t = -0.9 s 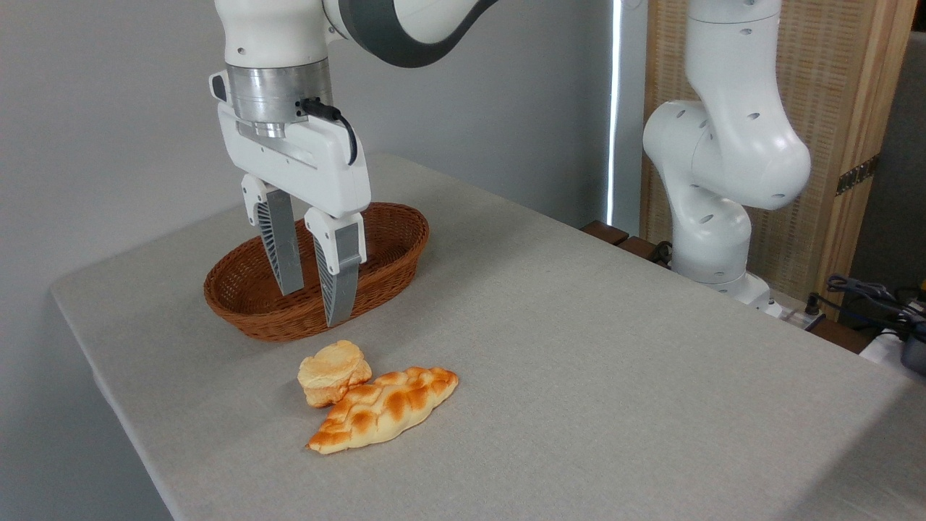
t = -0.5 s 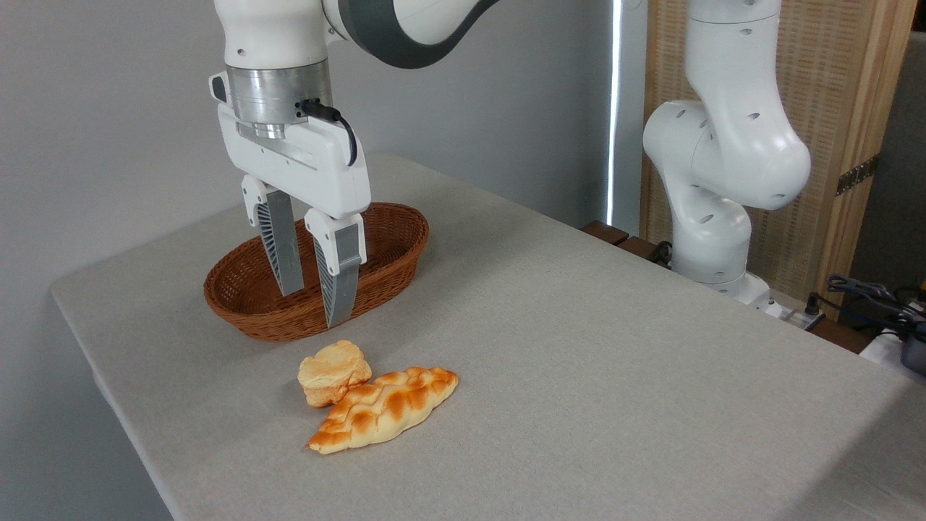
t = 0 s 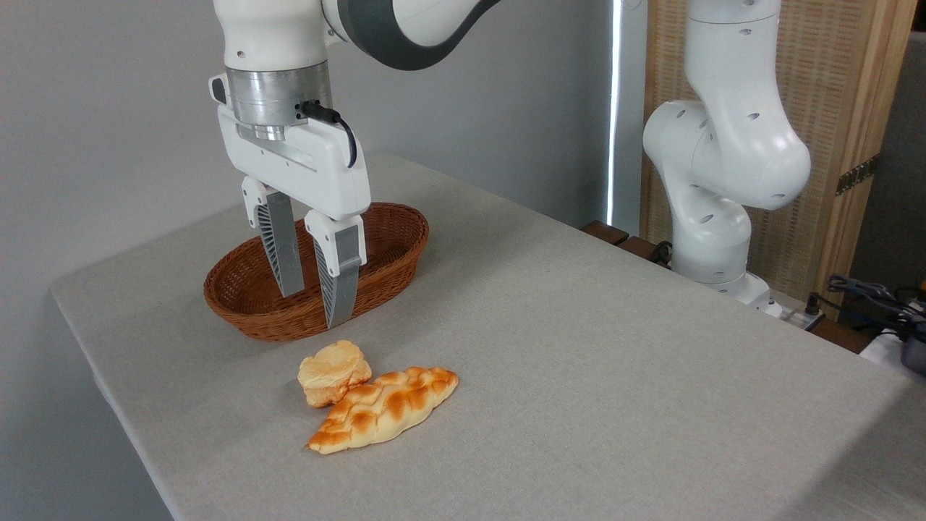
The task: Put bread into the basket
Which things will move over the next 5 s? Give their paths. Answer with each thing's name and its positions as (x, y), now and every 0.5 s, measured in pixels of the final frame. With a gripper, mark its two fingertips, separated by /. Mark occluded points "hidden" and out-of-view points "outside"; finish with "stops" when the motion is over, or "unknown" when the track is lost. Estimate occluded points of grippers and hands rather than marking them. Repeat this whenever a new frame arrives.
small round bread roll: (334, 373) (334, 373) (334, 373) (334, 373) (333, 374) (332, 374) (332, 375) (322, 352) (307, 315) (291, 277) (307, 272)
robot gripper: (292, 294)/(334, 327) (297, 300)/(340, 331) (307, 318)/(344, 350) (319, 355)/(355, 385) (323, 363)/(357, 392) (325, 365)/(353, 389) (328, 366)/(350, 386) (319, 343)/(339, 362) (305, 305)/(323, 323) (290, 267)/(307, 285) (280, 247)/(302, 273)

